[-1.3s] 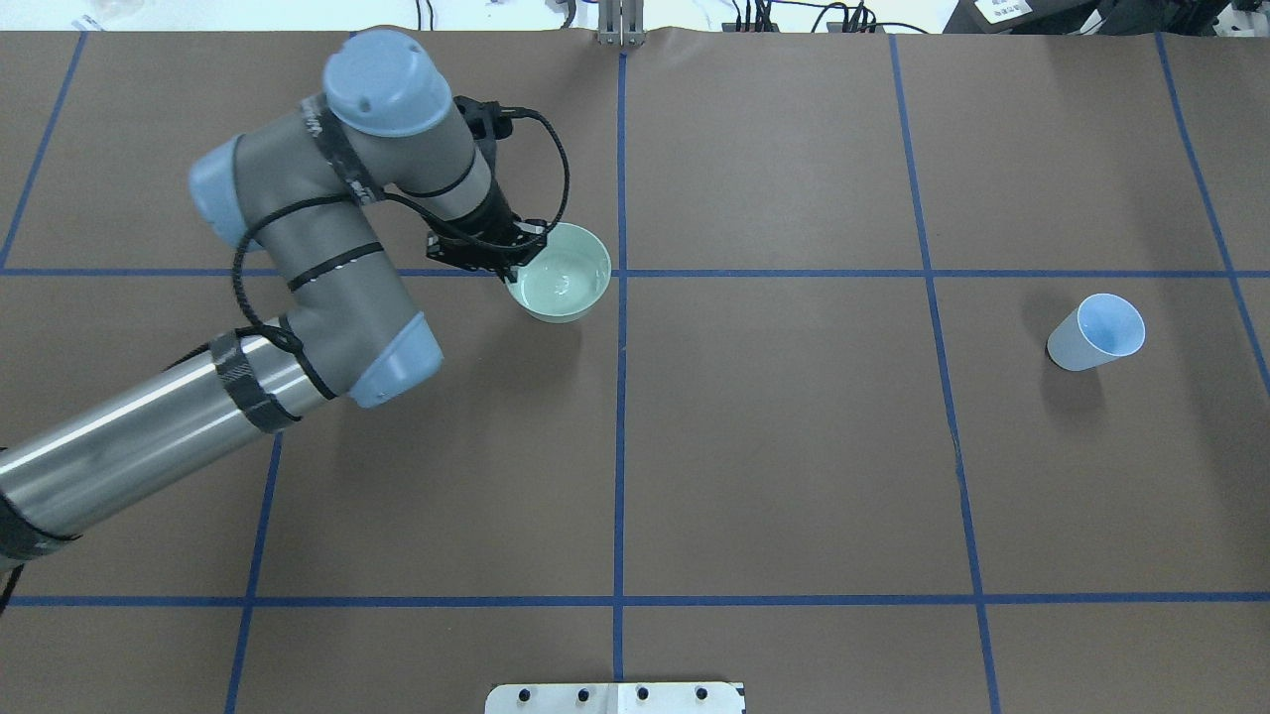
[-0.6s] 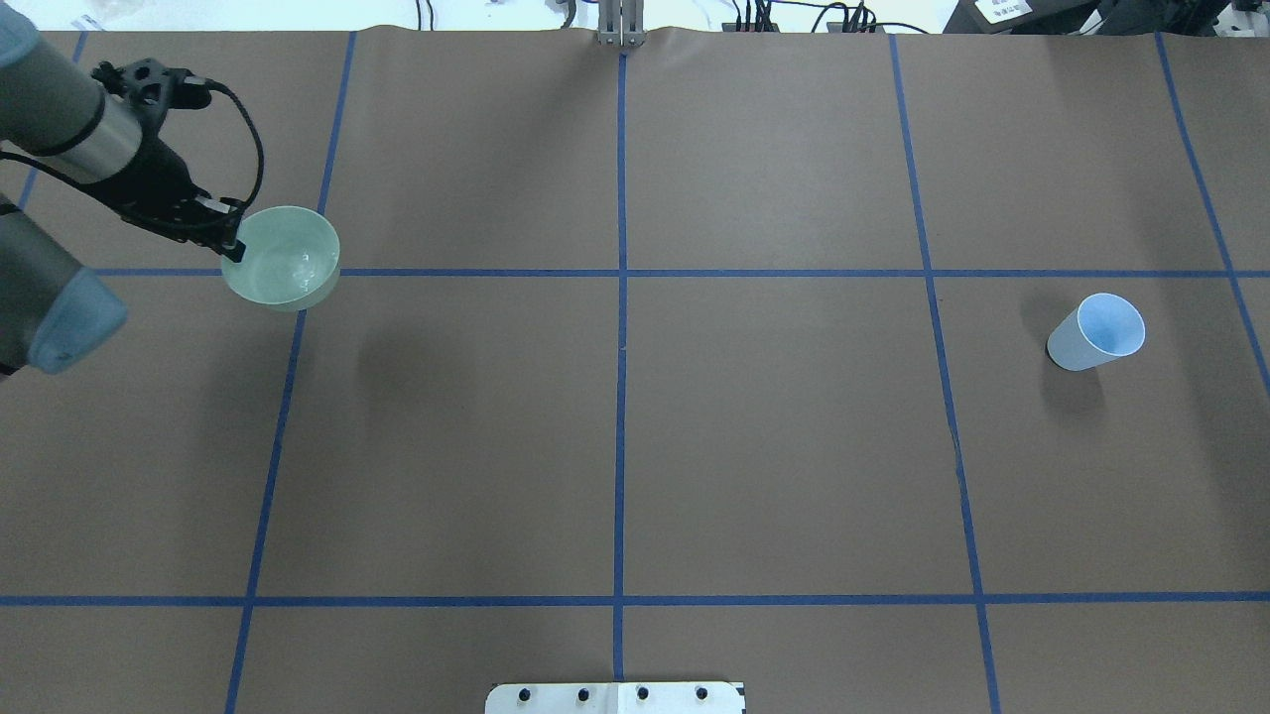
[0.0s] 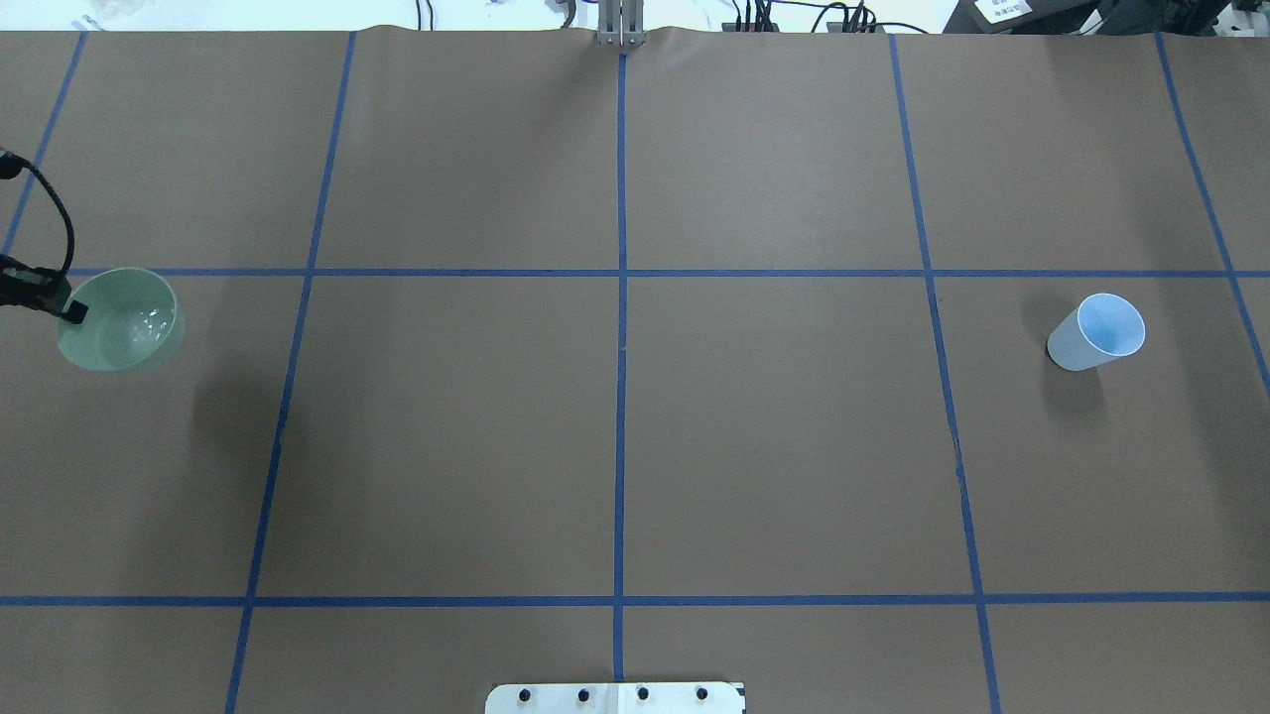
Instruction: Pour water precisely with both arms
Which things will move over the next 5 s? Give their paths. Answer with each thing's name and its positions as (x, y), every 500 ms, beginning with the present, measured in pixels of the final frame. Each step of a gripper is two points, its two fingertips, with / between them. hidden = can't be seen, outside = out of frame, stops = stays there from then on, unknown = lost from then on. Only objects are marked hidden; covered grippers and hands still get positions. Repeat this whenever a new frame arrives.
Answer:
pale green bowl: (121, 319) (103, 345) (85, 371) stops
robot's left gripper: (84, 309)/(86, 310) (41, 357)/(42, 358) (41, 358)/(50, 360) outside/(57, 341) outside outside outside outside outside outside outside

